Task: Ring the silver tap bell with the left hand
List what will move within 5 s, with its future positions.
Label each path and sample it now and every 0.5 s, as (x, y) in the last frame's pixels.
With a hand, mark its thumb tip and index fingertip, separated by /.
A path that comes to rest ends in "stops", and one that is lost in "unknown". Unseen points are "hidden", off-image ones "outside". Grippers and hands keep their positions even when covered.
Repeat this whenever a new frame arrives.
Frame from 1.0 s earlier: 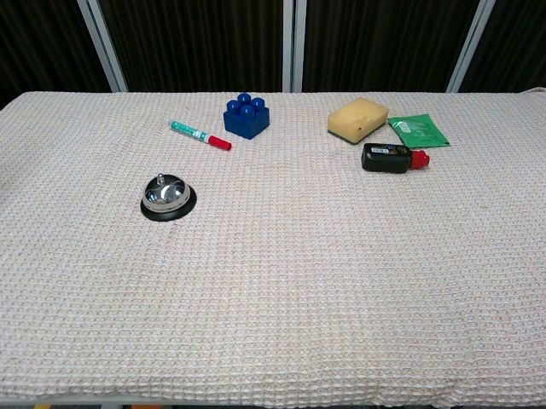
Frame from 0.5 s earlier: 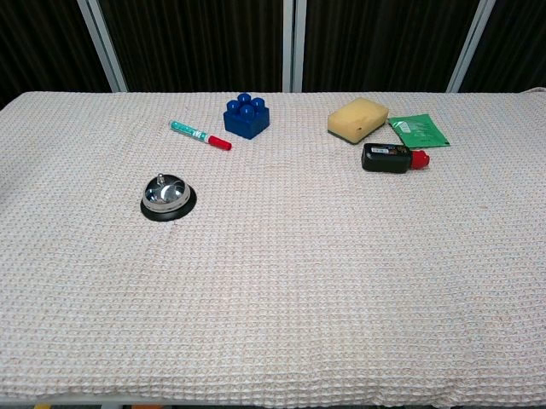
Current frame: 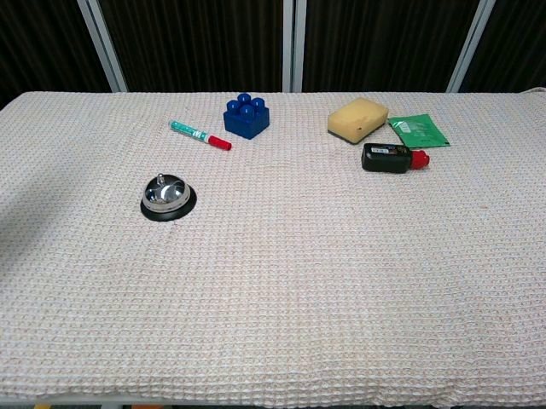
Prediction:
left robot hand: outside (90, 235)/(140, 146) (129, 230)/(160, 144) (148, 251)/(176, 166) (154, 267)/(183, 186) (156, 273)/(184, 189) (158, 259)/(183, 175) (161, 251)/(186, 166) (155, 266)/(183, 185) (155, 268)/(183, 187) (136, 207)/(155, 117)

